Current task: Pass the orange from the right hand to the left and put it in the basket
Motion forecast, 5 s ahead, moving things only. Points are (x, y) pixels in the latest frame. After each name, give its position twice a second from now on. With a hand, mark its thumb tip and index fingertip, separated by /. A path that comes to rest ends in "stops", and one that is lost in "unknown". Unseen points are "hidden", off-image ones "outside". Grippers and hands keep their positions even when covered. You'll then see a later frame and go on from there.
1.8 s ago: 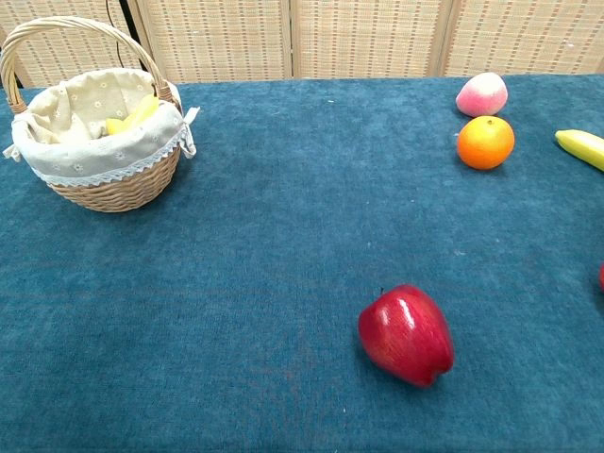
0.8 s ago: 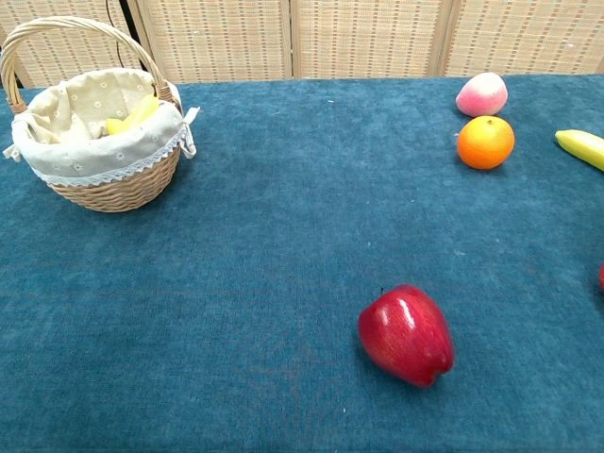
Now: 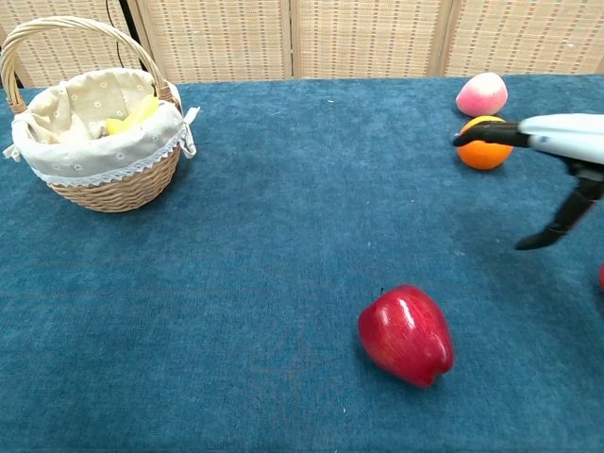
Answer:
orange: (485, 143) (485, 143) (485, 143) (485, 143) (490, 143) (485, 147) (441, 168) (390, 196) (363, 203) (356, 201) (356, 200)
right robot hand: (516, 247)/(454, 143) (432, 195)/(389, 109) (427, 176)/(394, 105) (451, 167)/(428, 118) (468, 159)/(460, 127) (458, 156)/(463, 130) (415, 174)/(418, 146) (364, 202)/(367, 172) (340, 213)/(330, 159) (362, 212)/(322, 120) (541, 210)/(488, 118)

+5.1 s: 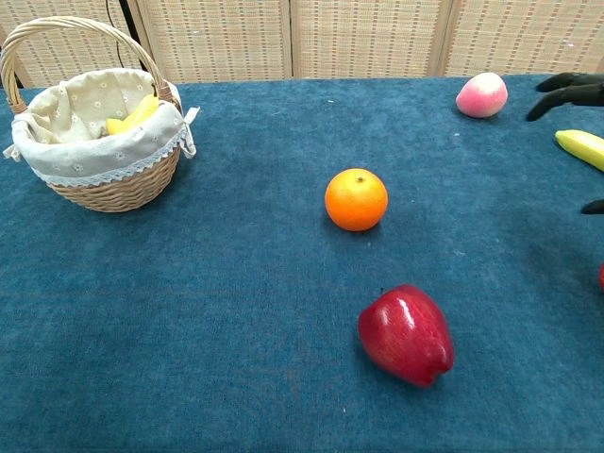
orange: (356, 200) (356, 200) (356, 200) (356, 200) (356, 200) (356, 200) (356, 199) (357, 190) (342, 155) (265, 93) (153, 70)
left robot hand: outside outside (28, 189)/(48, 70) (158, 231)/(221, 122) (247, 234)/(302, 140) (290, 234)/(344, 145) (319, 226)/(368, 147) (339, 212)/(373, 161) (324, 180)/(356, 124) (241, 119)/(285, 60) (127, 97)/(178, 39)

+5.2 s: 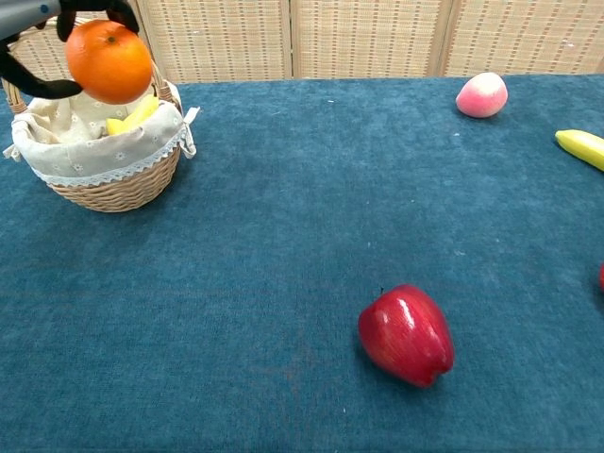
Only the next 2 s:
orange: (109, 61) (36, 67) (29, 82) (80, 119) (85, 123)
left robot hand: (81, 88)/(136, 31) (8, 93)/(61, 37) (0, 94)/(42, 34) (0, 80)/(59, 3) outside

